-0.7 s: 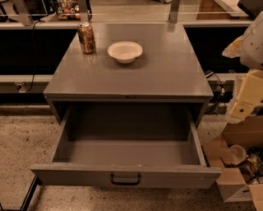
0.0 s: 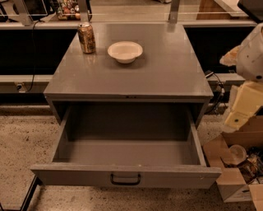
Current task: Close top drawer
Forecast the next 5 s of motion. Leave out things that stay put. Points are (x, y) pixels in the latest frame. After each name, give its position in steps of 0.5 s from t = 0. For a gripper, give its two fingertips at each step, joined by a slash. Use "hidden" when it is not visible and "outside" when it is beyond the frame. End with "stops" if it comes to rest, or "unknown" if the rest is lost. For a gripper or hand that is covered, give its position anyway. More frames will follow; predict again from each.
grey top drawer with black handle: (127, 146) (127, 146) (127, 146) (127, 146) (127, 146) (127, 146) (127, 146) (127, 146) (127, 142) (127, 132) (128, 120)
white robot gripper with yellow fingers: (221, 62)/(225, 130) (207, 102)/(210, 159) (194, 141)/(195, 188) (191, 171)/(190, 186) (186, 184)/(185, 189) (179, 188)/(179, 192) (170, 187)/(170, 191) (161, 186)/(160, 191) (156, 178)/(155, 182) (154, 168)/(154, 172) (154, 161)/(153, 165)

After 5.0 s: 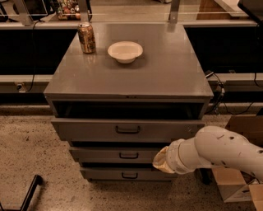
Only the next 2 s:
white robot gripper with yellow fingers: (154, 161)/(153, 165) (153, 148)/(153, 152) (153, 136)/(152, 139) (152, 130)/(151, 133) (151, 129)/(150, 132)

